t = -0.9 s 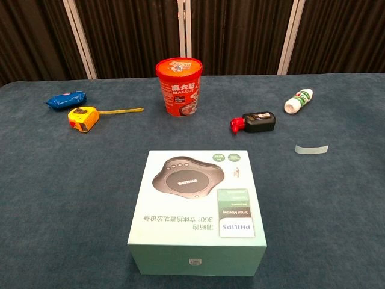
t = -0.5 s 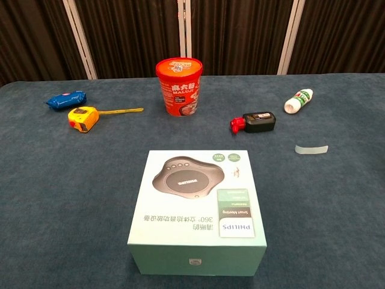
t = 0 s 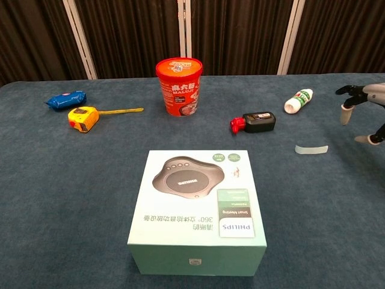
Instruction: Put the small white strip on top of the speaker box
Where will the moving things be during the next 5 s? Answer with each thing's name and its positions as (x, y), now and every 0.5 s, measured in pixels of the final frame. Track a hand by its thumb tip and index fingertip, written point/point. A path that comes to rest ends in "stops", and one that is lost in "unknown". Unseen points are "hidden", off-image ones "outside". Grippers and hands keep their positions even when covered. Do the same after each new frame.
small white strip: (312, 150) (312, 150) (309, 145) (293, 131) (253, 137) (226, 157) (215, 164) stops
left robot hand: outside outside outside outside outside outside outside (4, 90)/(48, 72) (80, 88)/(119, 100) (153, 114)/(181, 147) (178, 135)/(201, 168)
right robot hand: (356, 139)/(344, 125) (331, 152)/(321, 141) (323, 148)/(319, 141) (306, 130)/(305, 126) (272, 127)/(265, 124) (249, 140)/(216, 127) (281, 111)/(227, 78) outside outside outside outside

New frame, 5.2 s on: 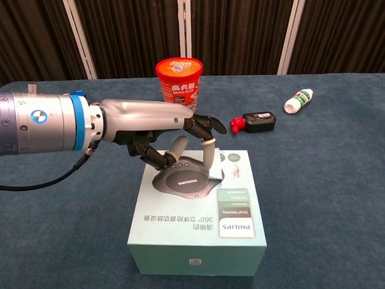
left robot hand: (185, 137)/(208, 169) (186, 145)/(209, 177) (187, 150)/(208, 181) (191, 151)/(212, 183) (198, 151)/(220, 182) (202, 157)/(223, 189) (203, 154)/(225, 187) (205, 160)/(226, 192) (197, 158)/(220, 190) (199, 154)/(222, 186) (197, 145)/(221, 177)

